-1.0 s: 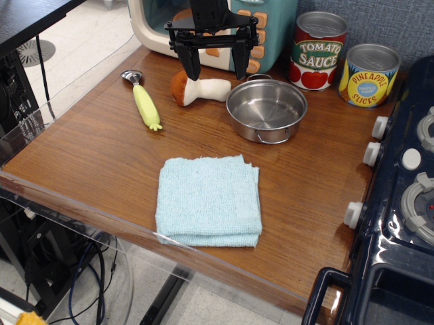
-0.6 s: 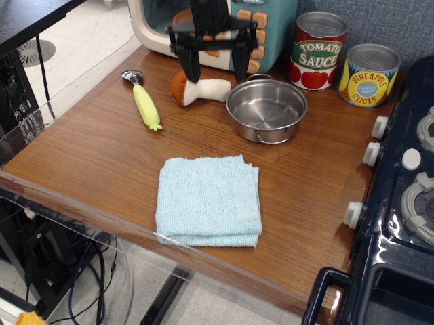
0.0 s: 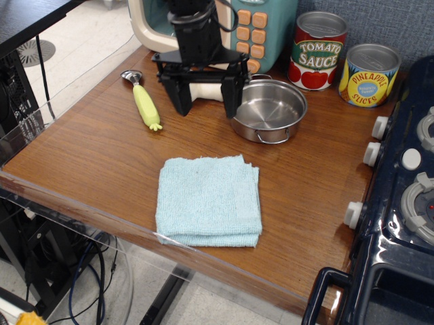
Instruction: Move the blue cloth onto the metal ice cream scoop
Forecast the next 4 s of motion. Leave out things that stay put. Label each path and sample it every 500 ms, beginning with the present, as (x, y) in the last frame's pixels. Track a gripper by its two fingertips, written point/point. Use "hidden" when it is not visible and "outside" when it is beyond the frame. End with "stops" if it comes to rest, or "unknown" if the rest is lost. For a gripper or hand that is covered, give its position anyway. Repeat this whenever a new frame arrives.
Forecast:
light blue folded cloth: (209, 201) (209, 201) (209, 201) (206, 184) (201, 155) (171, 139) (132, 141) (107, 148) (104, 150)
black robot gripper: (183, 114)/(231, 117) (173, 157)/(220, 169) (169, 204)/(214, 225) (169, 188)/(212, 205) (166, 160)/(209, 171) (137, 151)/(180, 159) (98, 155)/(143, 160) (71, 164)/(118, 165) (68, 162)/(115, 161)

